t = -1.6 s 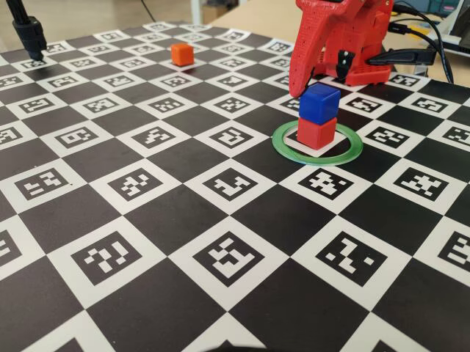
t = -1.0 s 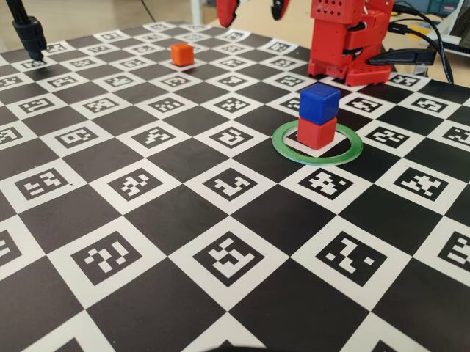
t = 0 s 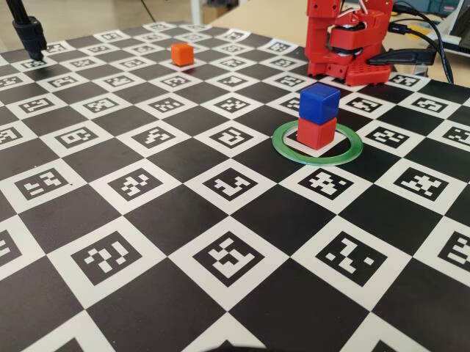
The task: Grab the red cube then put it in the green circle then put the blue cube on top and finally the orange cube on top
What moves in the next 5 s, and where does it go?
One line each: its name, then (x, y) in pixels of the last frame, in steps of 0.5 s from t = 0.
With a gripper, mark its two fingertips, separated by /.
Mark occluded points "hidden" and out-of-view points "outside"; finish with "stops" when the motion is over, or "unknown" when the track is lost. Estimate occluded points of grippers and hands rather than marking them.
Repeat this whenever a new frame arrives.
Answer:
red robot gripper: outside outside (152, 43)/(197, 39) (153, 49)/(197, 45) (154, 57)/(198, 52) (153, 60)/(197, 55) (150, 59)/(196, 55) (147, 57)/(196, 55) (151, 58)/(195, 54) (164, 59)/(195, 54) (173, 57)/(197, 52)

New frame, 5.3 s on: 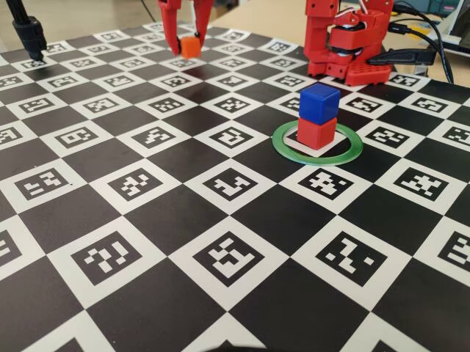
orange cube: (190, 48) (197, 29) (204, 10) (255, 10) (310, 20) (324, 30) (315, 35) (306, 40) (313, 44) (328, 48) (344, 53)
red robot gripper: (176, 54)/(201, 48) (180, 36)/(206, 30) (184, 18)/(212, 11) (235, 20)/(261, 11) (288, 32)/(312, 22) (301, 42)/(327, 32) (292, 47)/(321, 35) (283, 51)/(315, 39) (290, 55)/(322, 42) (305, 59)/(336, 46) (320, 64)/(350, 51)

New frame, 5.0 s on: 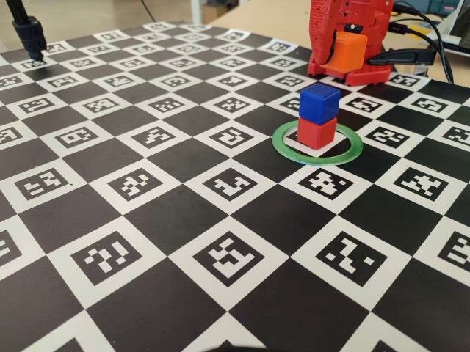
orange cube: (344, 53) (337, 58) (329, 64) (322, 70) (322, 73) stops
red robot gripper: (320, 64)/(350, 51) (314, 69)/(343, 56) (308, 75)/(337, 61) (302, 81)/(330, 67) (302, 85)/(330, 71) (297, 89)/(330, 73) (284, 92)/(330, 74) (276, 62)/(312, 54) (268, 32)/(295, 33) (260, 10)/(273, 18) (256, 34)/(259, 37)

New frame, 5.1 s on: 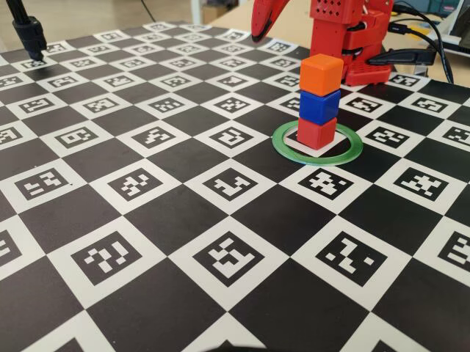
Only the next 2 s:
red robot gripper: (256, 39)/(257, 42) (252, 71)/(253, 73) (264, 79)/(262, 80) (275, 86)/(271, 87) (285, 92)/(278, 93)

